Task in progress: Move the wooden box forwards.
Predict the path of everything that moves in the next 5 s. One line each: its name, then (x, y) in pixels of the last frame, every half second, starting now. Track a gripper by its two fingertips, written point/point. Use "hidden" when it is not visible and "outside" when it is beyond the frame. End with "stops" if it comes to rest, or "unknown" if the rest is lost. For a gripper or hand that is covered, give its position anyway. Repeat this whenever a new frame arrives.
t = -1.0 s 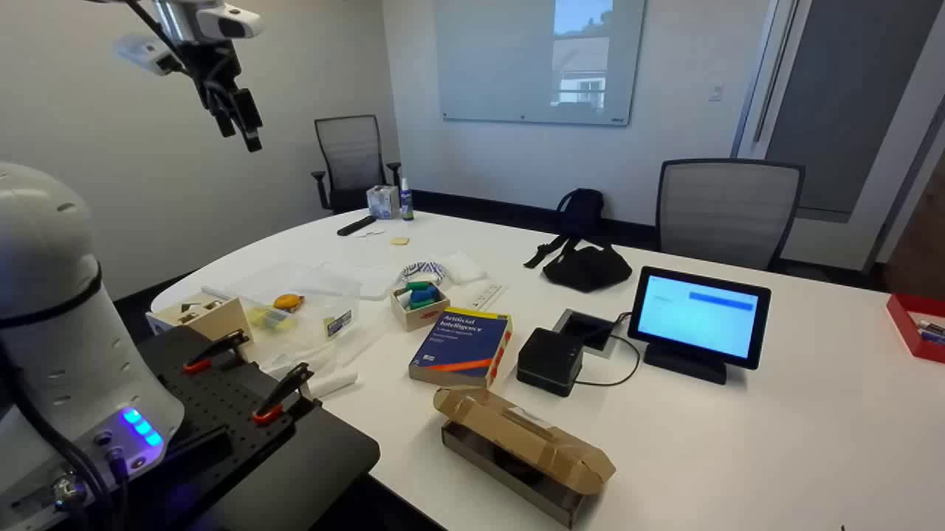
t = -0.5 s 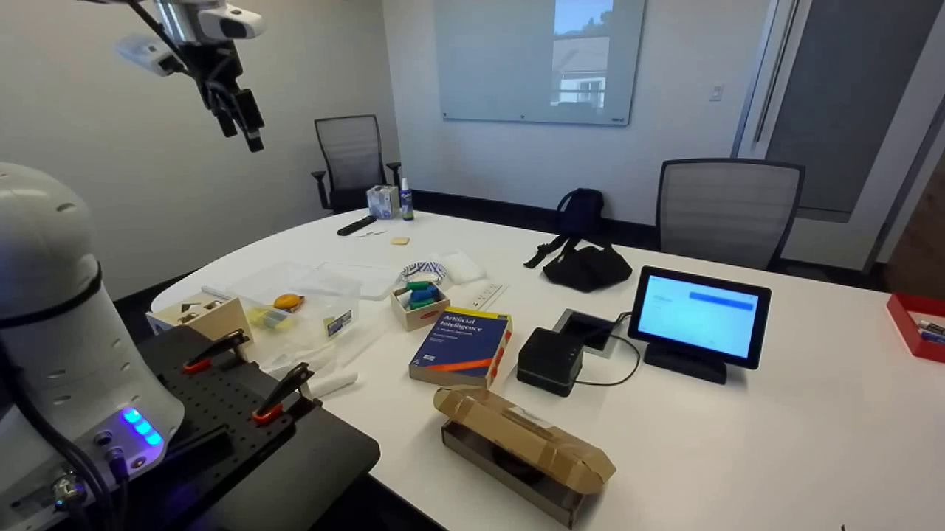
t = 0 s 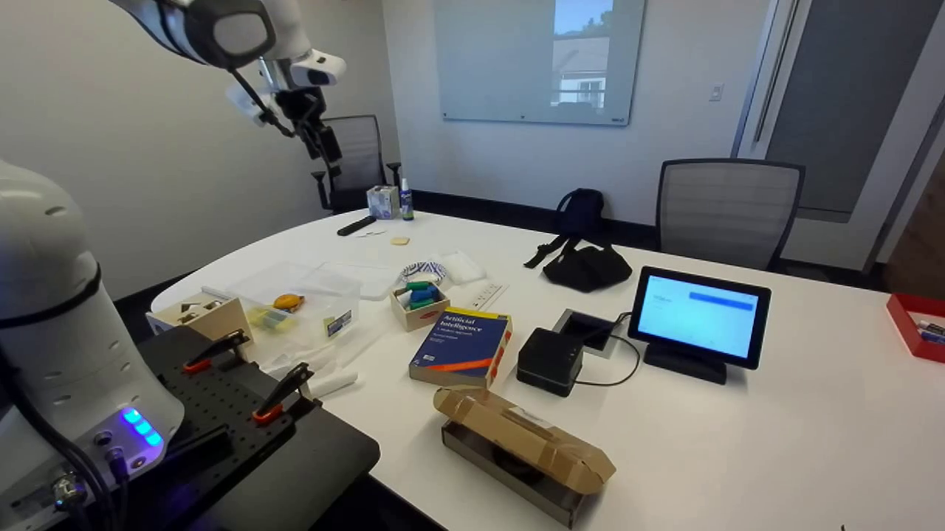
gripper: (336, 174)/(317, 158) (396, 210)/(380, 194) (435, 253)/(420, 238) (445, 279)/(430, 264) (447, 295)/(435, 279) (443, 307)/(435, 290) (446, 312)/(441, 296) (443, 311)/(441, 295) (436, 315)/(437, 299) (435, 316)/(436, 308) (432, 310)/(432, 309)

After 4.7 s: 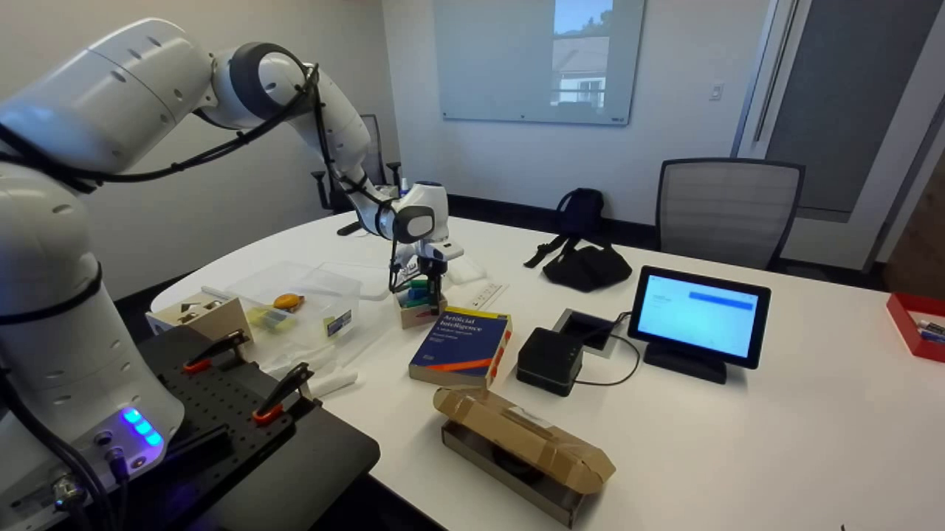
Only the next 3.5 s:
wooden box with colorful blocks: (421, 304) (416, 303) (404, 312) (389, 327) (390, 340) stops
gripper: (436, 315)/(436, 309) (431, 310)/(431, 309) (415, 319)/(416, 317) (400, 337)/(400, 335) (404, 352)/(404, 351) (399, 370)/(401, 361) (406, 347)/(410, 330) (392, 273)/(391, 255)

